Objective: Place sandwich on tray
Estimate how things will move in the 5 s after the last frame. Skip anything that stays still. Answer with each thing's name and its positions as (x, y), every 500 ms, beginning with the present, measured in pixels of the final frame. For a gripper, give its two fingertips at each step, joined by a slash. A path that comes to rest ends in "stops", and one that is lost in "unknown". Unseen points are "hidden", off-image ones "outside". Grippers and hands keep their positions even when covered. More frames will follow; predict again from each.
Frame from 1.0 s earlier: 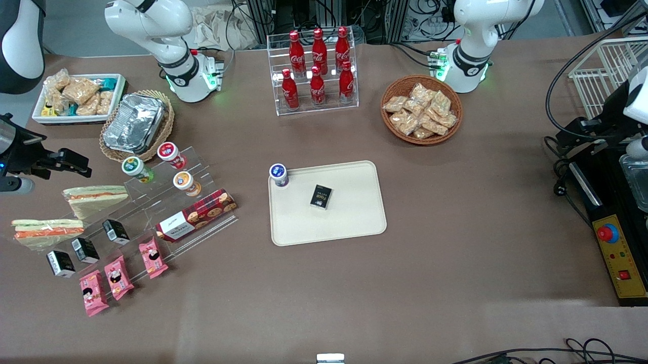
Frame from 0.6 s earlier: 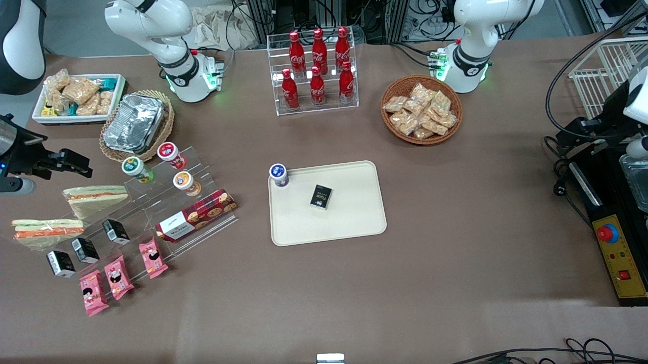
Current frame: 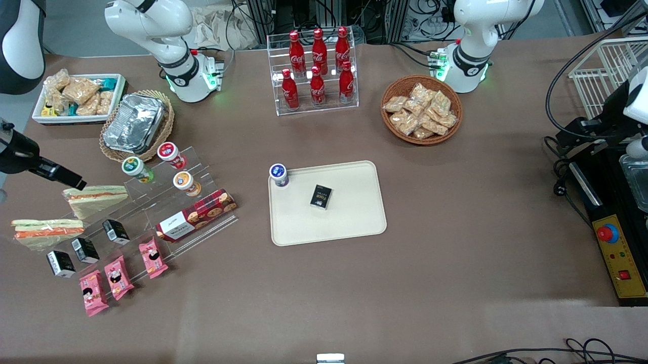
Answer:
wrapped sandwich with orange filling: (48, 233) (48, 233) (48, 233) (48, 233) (48, 233) (48, 233) (48, 233) (38, 242) (73, 232) (107, 223) (170, 216)
gripper: (52, 174)/(83, 186) (53, 180)/(69, 206) (44, 190)/(48, 221) (37, 205)/(31, 237) (35, 209)/(30, 240) (42, 219)/(36, 248) (48, 227)/(45, 244) (28, 241)/(26, 254) (52, 237)/(53, 245) (107, 212)/(115, 214) (177, 209)/(186, 208)

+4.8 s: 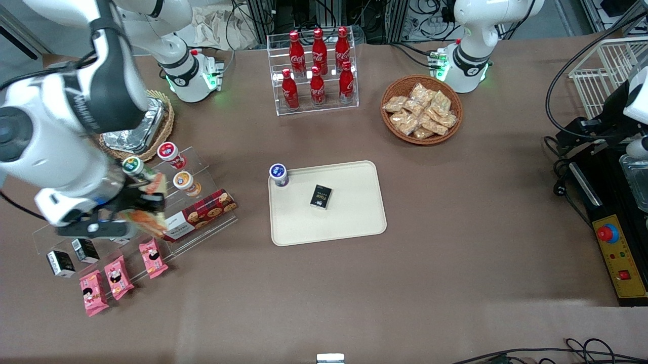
wrapped sandwich with orange filling: (138, 219) (244, 208) (318, 200) (326, 208) (329, 218) (327, 224) stops
gripper: (149, 211)/(158, 211) (247, 204)/(255, 200) (320, 204)/(324, 198) (340, 212)/(340, 206) (334, 223)/(333, 218) (334, 230)/(335, 222) (333, 237)/(336, 213) (324, 234)/(333, 208) (228, 253)/(252, 230) (137, 235)/(166, 219) (75, 189)/(111, 177)

